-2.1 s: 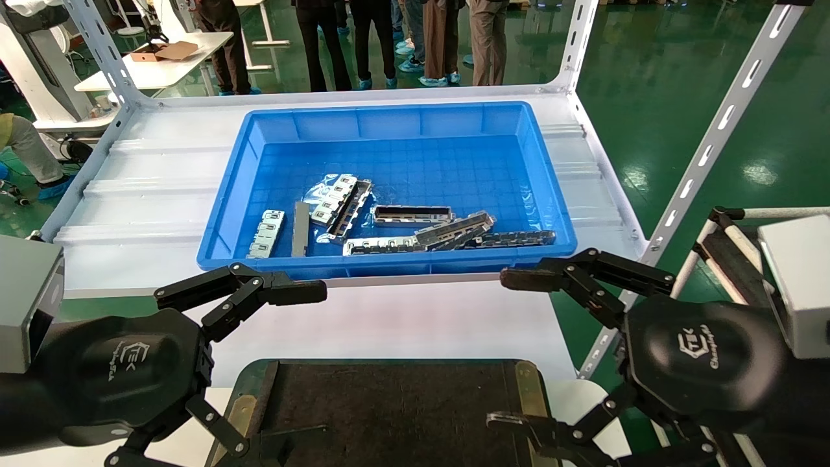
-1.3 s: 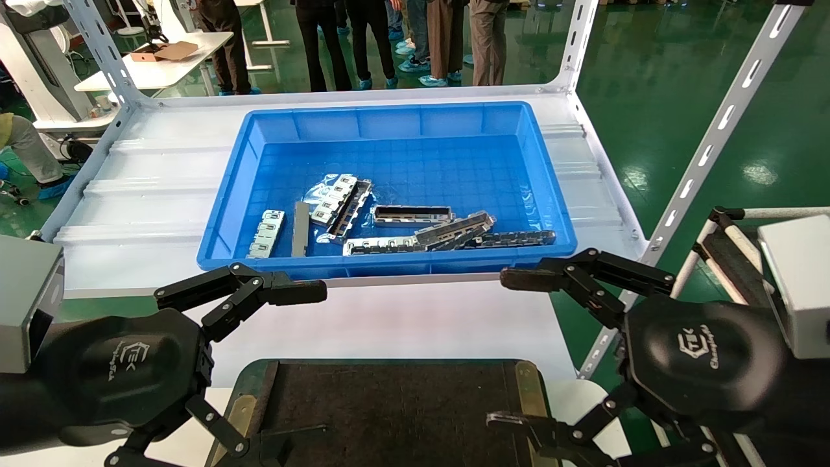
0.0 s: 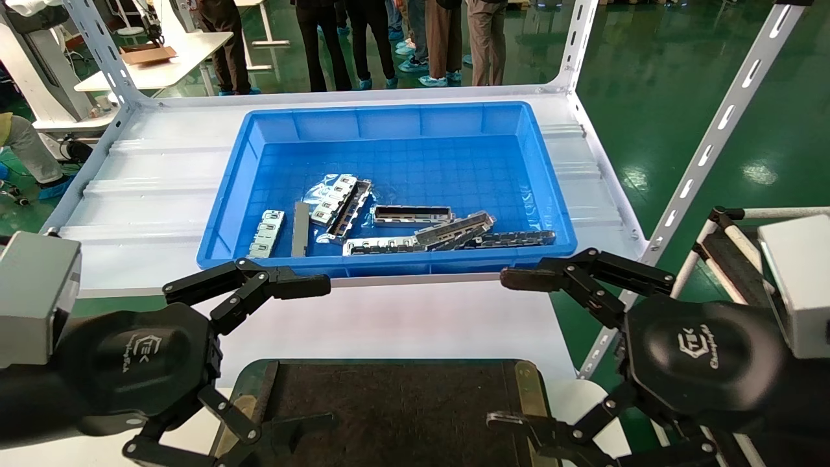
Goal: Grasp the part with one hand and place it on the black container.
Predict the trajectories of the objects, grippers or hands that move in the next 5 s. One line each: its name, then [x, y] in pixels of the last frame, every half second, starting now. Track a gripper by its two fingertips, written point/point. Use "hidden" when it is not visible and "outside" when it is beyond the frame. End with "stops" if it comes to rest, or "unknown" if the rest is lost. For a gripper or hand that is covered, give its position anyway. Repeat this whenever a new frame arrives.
metal channel part: [349, 210] [349, 210] [349, 210] [349, 210] [349, 210] [349, 210] [349, 210] [352, 212] [355, 206] [355, 195] [366, 190]
metal channel part with dark interior: [412, 214] [412, 214] [412, 214] [412, 214] [412, 214] [412, 214] [412, 214] [410, 209] [410, 194] [414, 174] [414, 190]
robot's left gripper: [327, 395]/[321, 291] [350, 315]/[329, 241] [366, 235]/[333, 191] [375, 201]/[338, 172] [376, 198]/[338, 176] [378, 202]/[341, 182] [377, 203]/[344, 186] [373, 205]/[352, 194] [369, 194]/[358, 189] [372, 169]/[363, 165] [372, 162]/[363, 156]
robot's right gripper: [543, 408]/[544, 297] [543, 408]/[544, 297] [543, 408]/[544, 297] [543, 408]/[544, 297] [543, 408]/[544, 297] [542, 408]/[544, 297] [537, 400]/[539, 301] [525, 376]/[527, 317] [520, 354]/[521, 335] [520, 347]/[520, 341] [520, 347]/[520, 342]

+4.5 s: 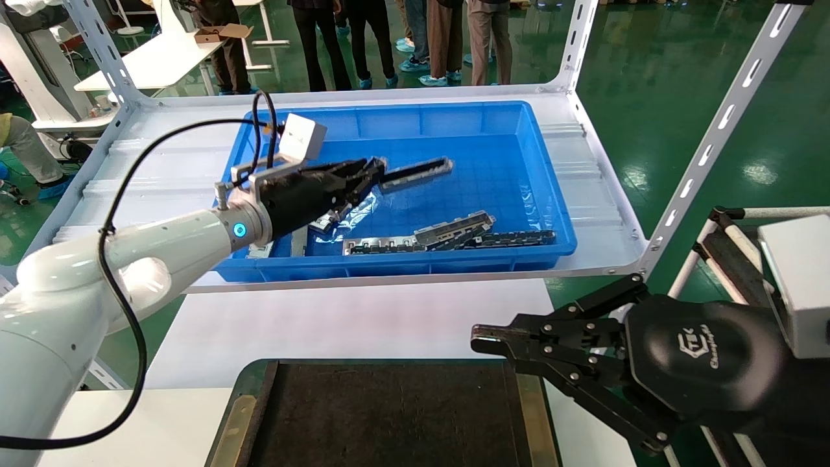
metal channel part: [355, 195] [366, 190] [378, 186] [390, 199] [409, 280] [427, 361] [435, 409] [427, 407] [419, 405] [414, 408] [409, 410]
metal channel part with dark interior: [414, 174] [414, 190] [415, 207] [415, 221] stops
robot's left gripper: [372, 169]/[363, 165] [372, 162]/[363, 156] [381, 150]/[372, 144] [412, 175]/[403, 168] [447, 274]/[439, 263] [455, 367]/[447, 356] [441, 406]/[432, 399] [425, 393]/[416, 390] [427, 384]/[417, 384] [419, 385]/[409, 386] [408, 387]/[399, 389]

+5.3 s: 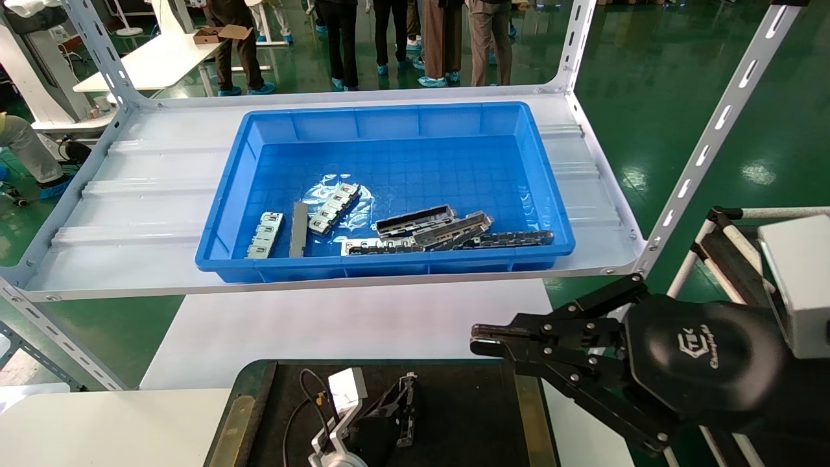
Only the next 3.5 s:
robot's left gripper: [403, 389]/[394, 392] [407, 387]/[390, 393] [421, 372]/[390, 378] [447, 372]/[406, 368] [458, 401]/[416, 384] [442, 428]/[402, 402] outside/[422, 451] outside
robot's right gripper: [520, 347]/[520, 341] [521, 357]/[522, 333] [527, 381]/[529, 314] [538, 402]/[540, 300] [542, 408]/[544, 297] stops

